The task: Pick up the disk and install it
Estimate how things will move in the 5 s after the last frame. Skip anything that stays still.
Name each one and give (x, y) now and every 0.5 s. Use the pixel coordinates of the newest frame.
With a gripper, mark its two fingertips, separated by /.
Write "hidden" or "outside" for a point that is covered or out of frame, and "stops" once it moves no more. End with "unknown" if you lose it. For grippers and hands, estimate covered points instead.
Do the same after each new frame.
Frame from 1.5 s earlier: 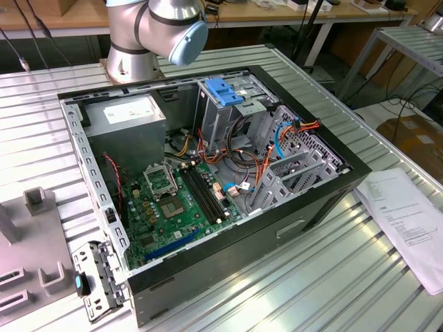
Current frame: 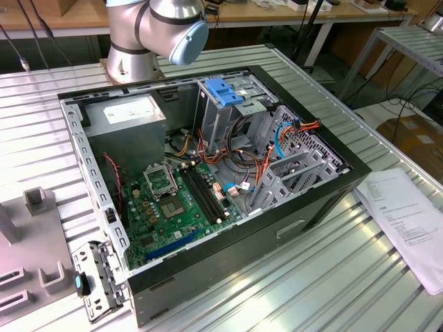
hard disk in blue caddy: hidden hidden (1, 119) (2, 117) (4, 114) (5, 112) (6, 110) (7, 108) (8, 105) (10, 99) (13, 90)

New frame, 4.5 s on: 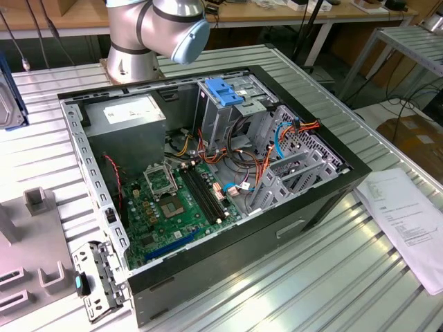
hard disk in blue caddy: (10, 99) (13, 90) (16, 82) (18, 77) (22, 72) (27, 69) (31, 67) (36, 66) (42, 65) (46, 64) (51, 63)
gripper: outside outside outside outside outside outside outside outside outside (0, 44)/(4, 58) (12, 43)/(15, 56)

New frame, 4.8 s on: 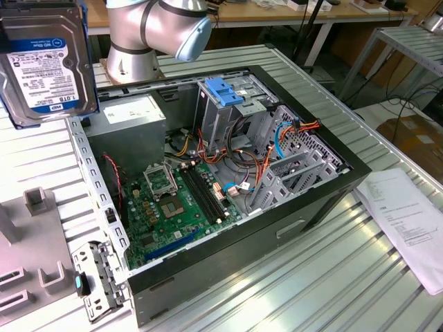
hard disk in blue caddy: (48, 64) (55, 62) (63, 61) (72, 60) (81, 59) (89, 58) (99, 57) (110, 56) (121, 55) (129, 54) (138, 54)
gripper: (6, 44)/(9, 57) (17, 43)/(22, 56) (28, 42)/(32, 55) (39, 41)/(43, 54) (50, 40)/(55, 52) (62, 39)/(67, 51) (73, 38)/(79, 50) (84, 37)/(90, 49) (95, 36)/(102, 47) (105, 35)/(112, 46) (115, 34)/(122, 45)

